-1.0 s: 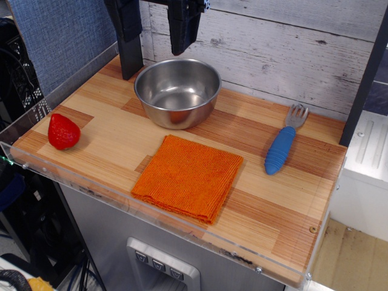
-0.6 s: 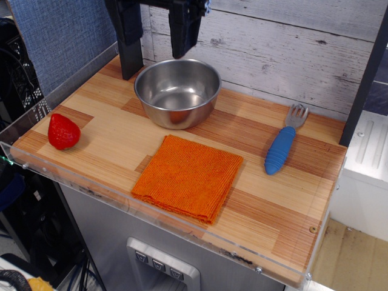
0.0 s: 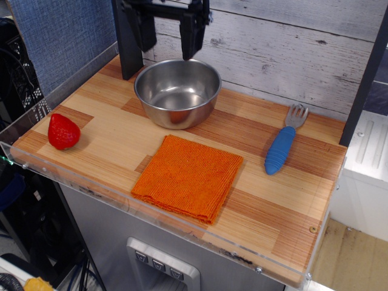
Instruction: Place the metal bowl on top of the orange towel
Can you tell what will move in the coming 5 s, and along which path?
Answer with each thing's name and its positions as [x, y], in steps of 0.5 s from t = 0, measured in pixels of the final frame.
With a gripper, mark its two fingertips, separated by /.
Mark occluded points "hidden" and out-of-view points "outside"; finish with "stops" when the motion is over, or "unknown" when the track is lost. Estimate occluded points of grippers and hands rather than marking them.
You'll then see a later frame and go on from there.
metal bowl: [178, 94] [178, 94] [178, 94] [175, 96] [164, 104] [147, 99] [151, 111] [155, 124] [158, 145] [162, 163] [175, 163]
black robot gripper: [146, 50]/[188, 59] [168, 78]/[208, 88] [186, 90]/[224, 99] [187, 114]/[220, 122] [196, 119]/[209, 125] [179, 103]/[190, 108] [185, 121]/[197, 126] [190, 139]/[204, 145] [193, 163]/[206, 169] [194, 180]/[209, 186] [193, 163]/[219, 172]

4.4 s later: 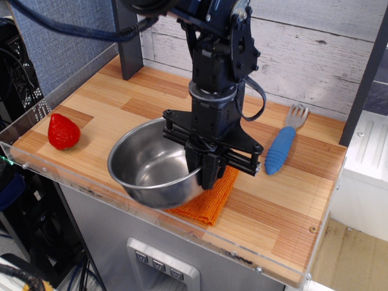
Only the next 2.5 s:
metal bowl: [159, 163] [172, 163] [185, 164] [190, 164] stops
black robot gripper: [194, 184]/[207, 189] [193, 166]/[217, 175] [192, 149]/[227, 160] [181, 117]/[223, 129] [162, 75]/[210, 86] [144, 34]/[197, 44]

